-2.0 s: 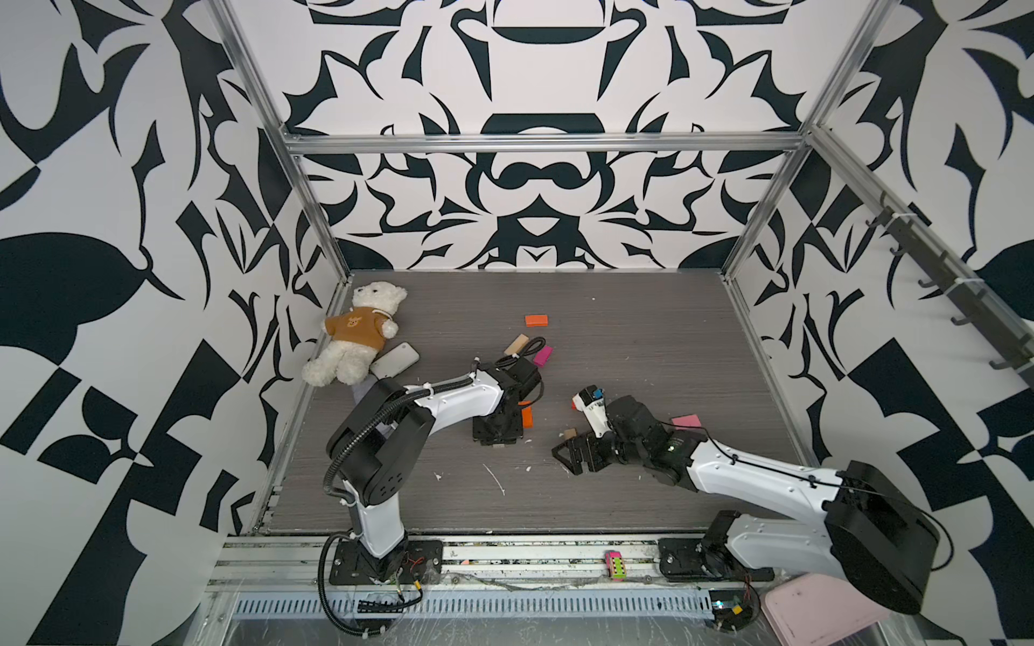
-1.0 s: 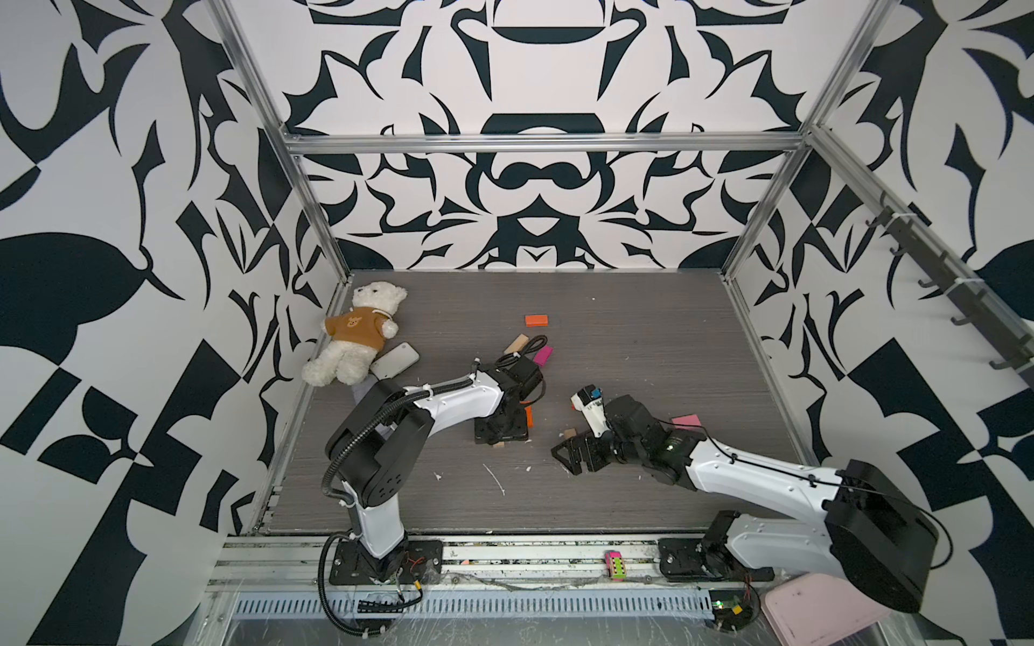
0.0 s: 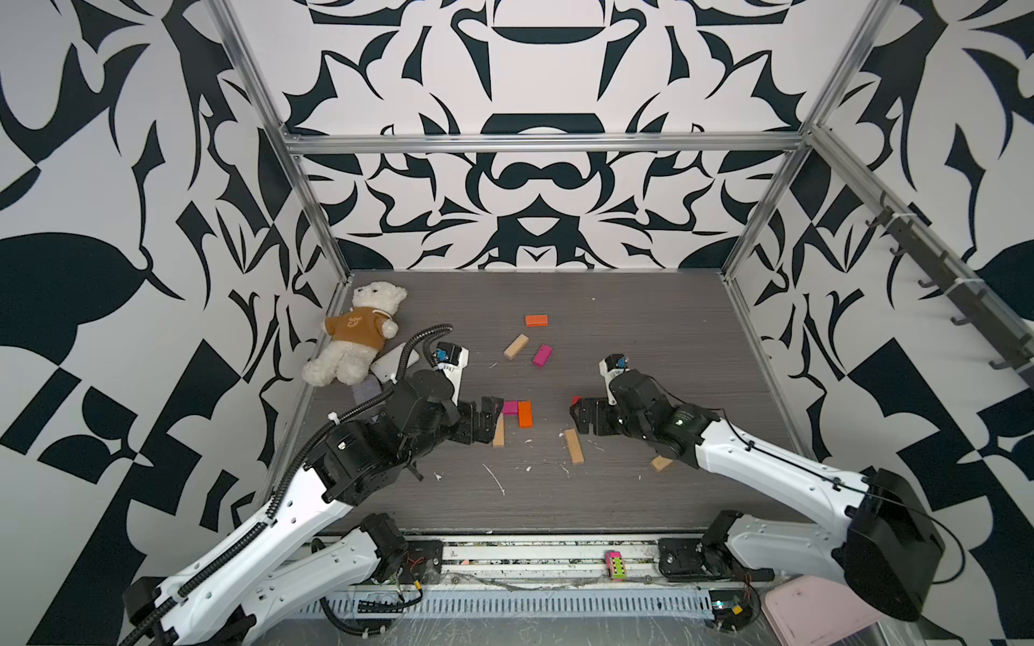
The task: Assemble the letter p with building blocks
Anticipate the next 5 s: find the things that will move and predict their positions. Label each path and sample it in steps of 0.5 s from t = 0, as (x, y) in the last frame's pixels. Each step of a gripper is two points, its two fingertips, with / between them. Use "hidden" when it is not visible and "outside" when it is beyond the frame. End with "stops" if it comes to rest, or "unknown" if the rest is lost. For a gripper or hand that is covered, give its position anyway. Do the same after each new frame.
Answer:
left gripper: (502, 402)/(493, 439) (503, 422)/(489, 459) (512, 430)/(492, 466) (515, 433)/(493, 470) (515, 433)/(493, 470) (515, 433)/(493, 470) (514, 434)/(491, 471) (494, 438)/(474, 478) (488, 439)/(469, 480) stops
right gripper: (570, 407)/(580, 433) (570, 384)/(568, 411) (566, 387)/(564, 409) (567, 390)/(565, 409) (567, 392)/(565, 410) (566, 392)/(564, 410) (555, 398)/(554, 415) (529, 429)/(529, 448) (518, 436)/(518, 455) (510, 436)/(510, 455) (507, 436)/(507, 455)

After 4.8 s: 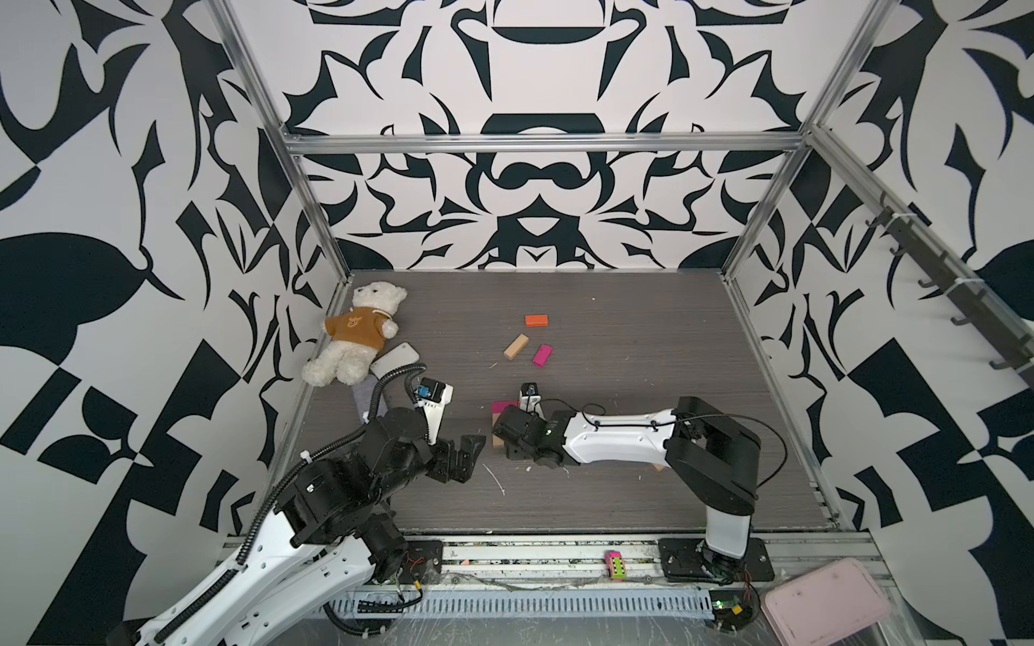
right gripper: (507, 436)/(507, 455) (507, 435)/(507, 454) (507, 434)/(507, 453) (507, 432)/(507, 451) (507, 431)/(507, 451) (507, 431)/(507, 451) (507, 430)/(507, 449) (507, 428)/(507, 449) (510, 423)/(510, 447) (514, 416)/(514, 444) (519, 412)/(519, 442)

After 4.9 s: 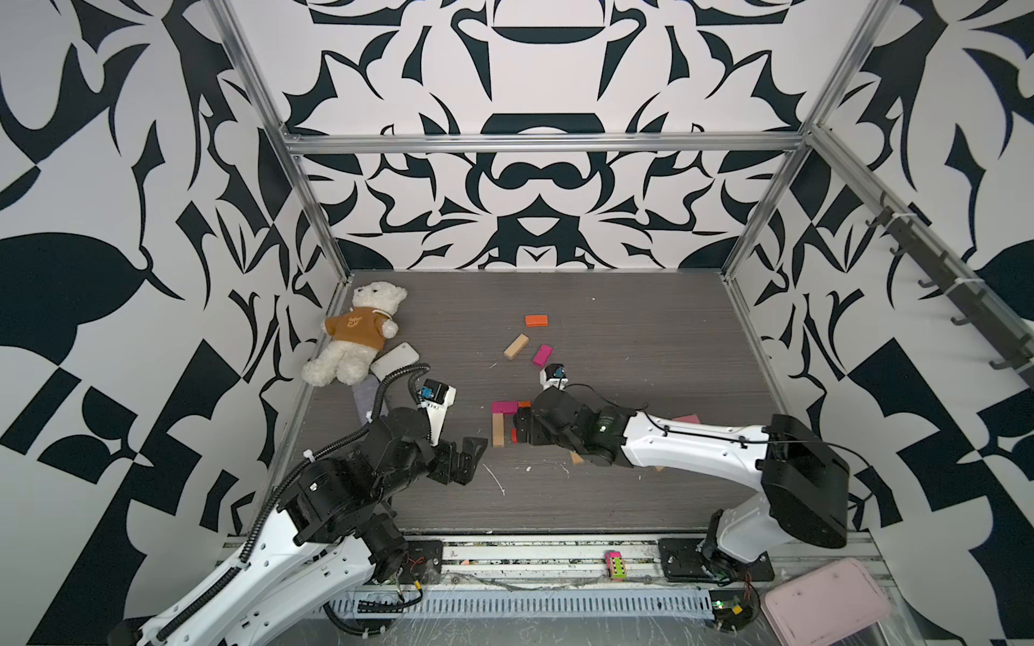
left gripper: (488, 441)/(469, 483) (489, 441)/(469, 483) (489, 441)/(470, 483) (489, 441)/(471, 482) (489, 441)/(472, 481) (489, 441)/(472, 481) (489, 439)/(473, 480) (489, 437)/(474, 476) (489, 421)/(490, 443) (504, 413)/(501, 420) (508, 413)/(506, 419)
right gripper: (517, 410)/(517, 443) (525, 420)/(525, 440) (533, 429)/(533, 438) (534, 432)/(534, 437) (530, 431)/(530, 436) (528, 430)/(528, 434) (527, 427)/(527, 432) (526, 423)/(526, 428) (533, 395)/(533, 400) (527, 404)/(527, 409) (527, 404)/(527, 409)

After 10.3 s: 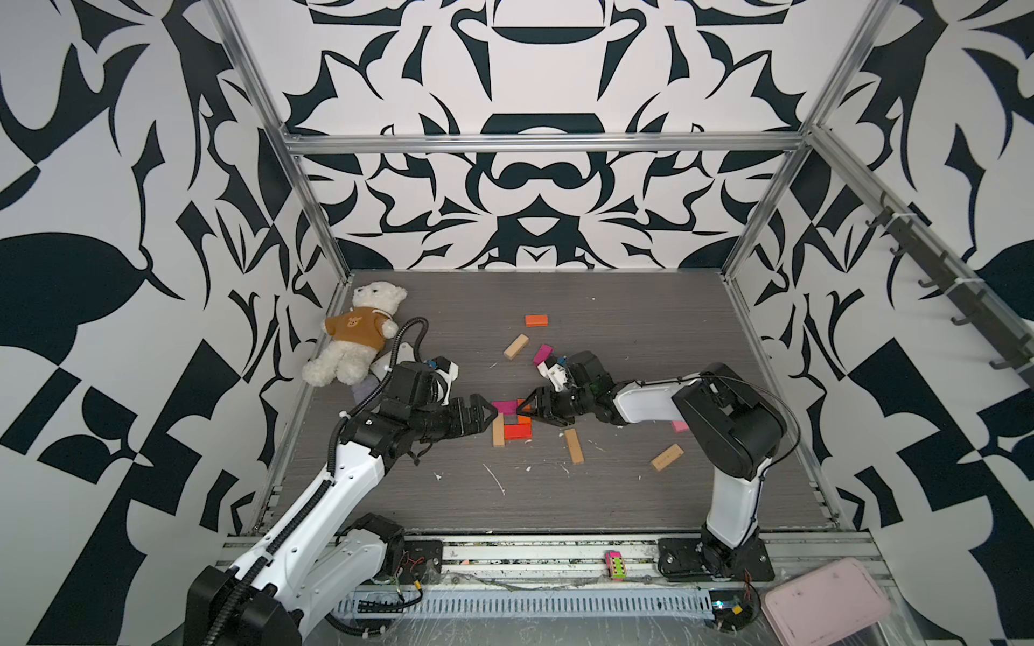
left gripper: (498, 409)/(496, 413) (499, 405)/(498, 410) (515, 338)/(515, 360) (523, 333)/(515, 350) (522, 340)/(513, 353) (520, 347)/(511, 357) (528, 346)/(520, 359) (517, 419)/(512, 432) (514, 466)/(510, 481) stops
right gripper: (515, 409)/(515, 413) (522, 407)/(522, 412) (543, 388)/(545, 394) (582, 379)/(596, 405) (584, 379)/(598, 407) (583, 381)/(596, 409) (582, 383)/(595, 410) (572, 390)/(590, 415) (560, 406)/(583, 431) (559, 424)/(582, 448) (562, 427)/(585, 452)

